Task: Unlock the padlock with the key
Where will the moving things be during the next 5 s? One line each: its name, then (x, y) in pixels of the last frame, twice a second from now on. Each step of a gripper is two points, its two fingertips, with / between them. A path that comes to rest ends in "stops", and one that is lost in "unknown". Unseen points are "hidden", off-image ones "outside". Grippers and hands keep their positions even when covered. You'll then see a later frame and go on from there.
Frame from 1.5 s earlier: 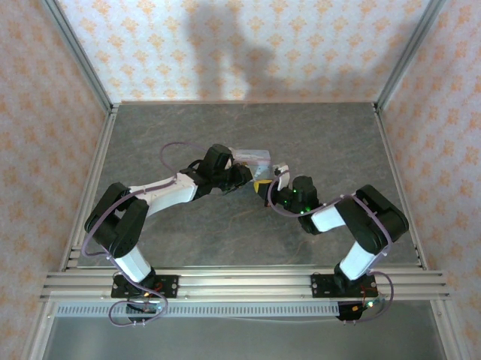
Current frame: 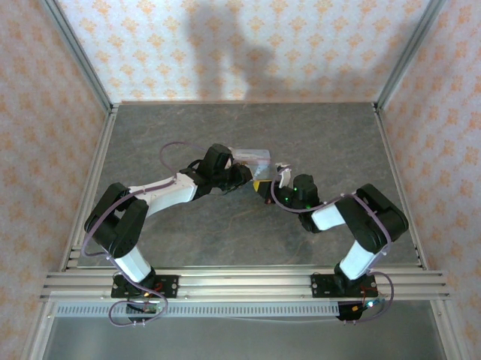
light blue cartoon tin box: (248, 164) (247, 163) (247, 163) (246, 162) (241, 161) stops
small silver key: (253, 181) (252, 180) (252, 180) (250, 180) (243, 182) (241, 182) stops
robot's left gripper: (248, 179)/(252, 177) (249, 179)/(253, 176) (249, 179)/(253, 177) (245, 180)/(255, 175) (220, 187)/(230, 178) (223, 183)/(229, 175) (228, 183)/(233, 175) (233, 180)/(237, 173) (235, 177)/(236, 176) stops
robot's right gripper: (255, 183)/(255, 183) (255, 182)/(255, 182) (253, 180)/(253, 180) (252, 180)/(252, 180) (246, 183)/(246, 183) (242, 185)/(242, 185) (240, 184)/(240, 184) (239, 183)/(239, 183) (239, 181)/(241, 182) (252, 179)/(263, 175) (250, 199)/(257, 186)

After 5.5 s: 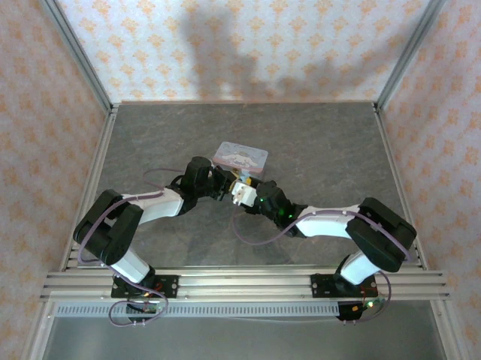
small teal padlock: (236, 177) hidden hidden hidden (238, 182) (237, 185) (234, 187) (233, 186) (234, 188) (236, 190) (237, 191)
small silver key: hidden hidden hidden hidden (242, 187) (239, 192) (234, 194) stops
robot's left gripper: (237, 179)/(237, 179) (237, 180)/(237, 179) (236, 179)/(237, 179) (236, 178)/(236, 177) (230, 183)/(237, 175) (200, 166)/(216, 155) (206, 155)/(224, 149) (209, 161)/(224, 157) (210, 174)/(225, 170) (206, 177)/(224, 172) (224, 168)/(236, 164)
robot's right gripper: (241, 192)/(247, 181) (242, 186)/(244, 182) (243, 183)/(243, 183) (242, 182)/(242, 182) (242, 188)/(242, 188) (242, 195)/(242, 195) (245, 189)/(254, 191) (242, 178)/(252, 181) (249, 168)/(259, 171) (254, 184)/(264, 186) (239, 186)/(247, 186)

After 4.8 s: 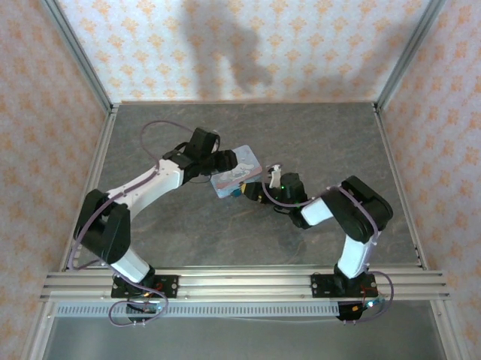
small teal padlock: (238, 191) (236, 190) (236, 189) (236, 189) (237, 189) (241, 187) (250, 184) (260, 192) (267, 215) (270, 224) (269, 224)
small silver key: (233, 197) (233, 196) (233, 195) (233, 195) (233, 195) (237, 193) (247, 190) (257, 197) (265, 221) (268, 231) (269, 232)
robot's left gripper: (220, 165)/(233, 161) (225, 169)/(237, 166) (225, 166)/(237, 162) (225, 165)/(237, 162) (224, 165)/(237, 161) (225, 165)/(237, 162) (225, 164)/(240, 160) (207, 159)/(228, 153) (185, 178)/(208, 172) (182, 180)/(205, 174) (162, 169)/(189, 160)
robot's right gripper: (243, 186)/(251, 187) (237, 186)/(245, 186) (234, 184)/(241, 184) (236, 185)/(240, 185) (239, 186)/(239, 186) (245, 184)/(245, 184) (256, 180)/(256, 180) (269, 191)/(269, 191) (275, 221)/(275, 221) (268, 216)/(273, 217) (294, 177)/(311, 179)

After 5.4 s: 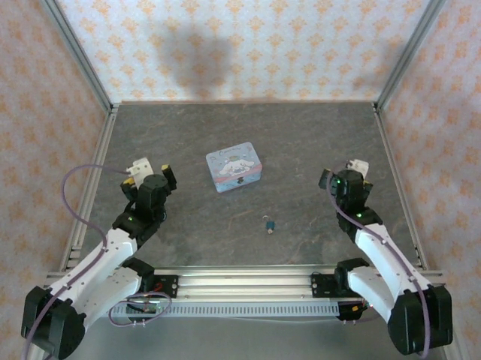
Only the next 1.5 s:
robot's left gripper: (133, 177)/(162, 167) (128, 180)/(156, 172) (137, 175)/(164, 171) (142, 168)/(168, 165)
robot's right gripper: (331, 172)/(358, 181) (336, 172)/(361, 181) (325, 166)/(349, 172) (325, 162)/(350, 168)

